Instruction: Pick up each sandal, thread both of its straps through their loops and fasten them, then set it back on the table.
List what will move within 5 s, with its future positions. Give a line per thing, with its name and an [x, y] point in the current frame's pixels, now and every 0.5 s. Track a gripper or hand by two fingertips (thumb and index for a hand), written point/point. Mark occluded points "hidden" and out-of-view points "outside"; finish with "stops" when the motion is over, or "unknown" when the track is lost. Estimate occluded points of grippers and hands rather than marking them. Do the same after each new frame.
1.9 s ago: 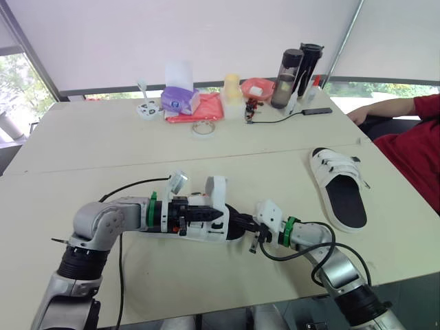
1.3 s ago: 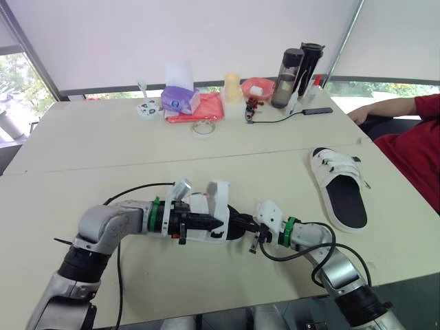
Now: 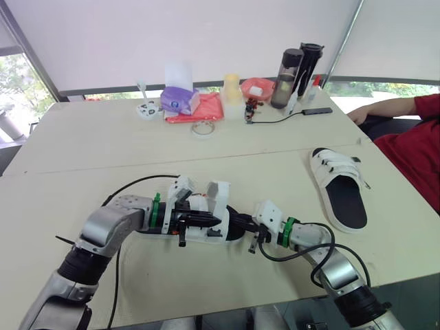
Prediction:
left gripper: [222, 221]/[219, 220] [219, 229]/[216, 227] [218, 228]/[215, 227] [218, 231]/[215, 229] [214, 237]/[211, 235] [218, 230]/[212, 213] [222, 210]/[216, 199] [222, 214]/[219, 213] [220, 226]/[217, 225] [220, 219]/[217, 218] [218, 218]/[215, 216]

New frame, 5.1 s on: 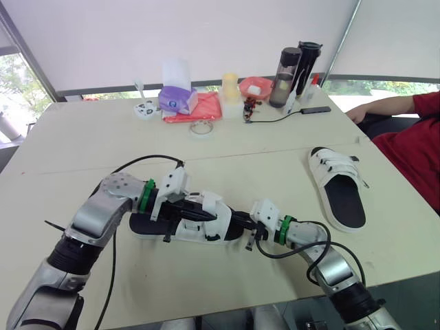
left gripper: [217, 218]/[214, 216] [220, 230]/[217, 226] [217, 230]/[214, 223] [215, 244]/[210, 229] [213, 258]/[206, 235] [213, 269]/[205, 240] [220, 259]/[214, 240] [219, 249]/[217, 247] [209, 266]/[207, 263] [196, 289]/[194, 286] [206, 258]/[204, 256]

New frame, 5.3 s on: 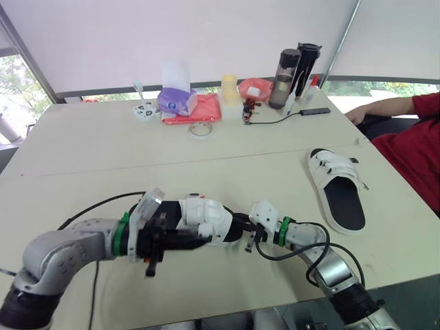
left gripper: [212, 239]/[210, 237] [223, 202]/[221, 199] [218, 204]/[211, 184] [197, 243]/[200, 211] [201, 263]/[211, 238] [214, 254]/[221, 240] [226, 239]/[228, 237] [226, 227]/[226, 225] [226, 215]/[225, 213] [225, 204]/[223, 201] [231, 201]/[219, 187]

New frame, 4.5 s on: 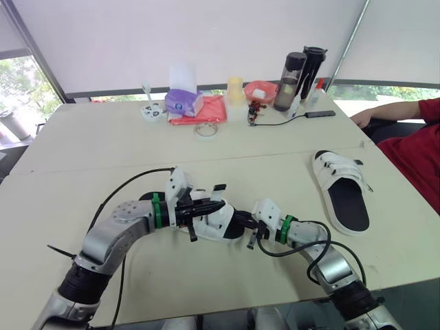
left gripper: [225, 204]/[223, 201] [231, 201]/[219, 187] [232, 196]/[218, 181] [231, 199]/[221, 187] [231, 188]/[228, 186] [230, 177]/[228, 176] [228, 182]/[225, 180] [226, 194]/[220, 181] [215, 179]/[205, 163] [198, 189]/[188, 176] [195, 211]/[187, 198]
right gripper: [227, 214]/[226, 211] [227, 214]/[226, 211] [226, 214]/[225, 211] [224, 214]/[223, 211] [224, 214]/[223, 211] [224, 214]/[223, 210] [224, 214]/[224, 210] [223, 215]/[222, 211] [222, 215]/[222, 211] [233, 220]/[239, 208] [249, 224]/[264, 201]
person's hand: [352, 123]/[350, 120] [352, 123]/[350, 120] [350, 123]/[348, 120] [348, 122]/[346, 119] [348, 122]/[346, 119] [348, 122]/[346, 119] [350, 124]/[348, 122] [348, 126]/[346, 123] [346, 123]/[344, 120] [358, 120]/[356, 117] [370, 119]/[368, 115]

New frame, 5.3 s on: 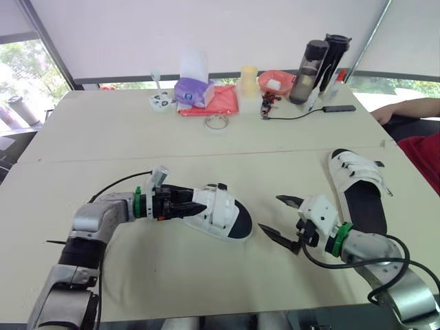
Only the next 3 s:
white sandal with black insole: [201, 210] [203, 212] [212, 202] [203, 171] [185, 151] [191, 159] [188, 163]
left gripper: [207, 207]/[200, 195] [217, 219]/[208, 205] [231, 200]/[221, 197] [217, 157]/[213, 162] [195, 129]/[197, 136] [209, 132]/[203, 140] [209, 171]/[191, 167]
right gripper: [258, 223]/[276, 197] [262, 225]/[281, 199] [260, 225]/[279, 199] [259, 215]/[281, 191] [258, 200]/[281, 178] [257, 200]/[279, 179] [261, 200]/[285, 181]
person's hand: [372, 119]/[370, 115] [368, 118]/[366, 114] [370, 119]/[368, 116] [371, 120]/[369, 117] [369, 120]/[367, 116] [366, 119]/[364, 115] [360, 117]/[358, 114]

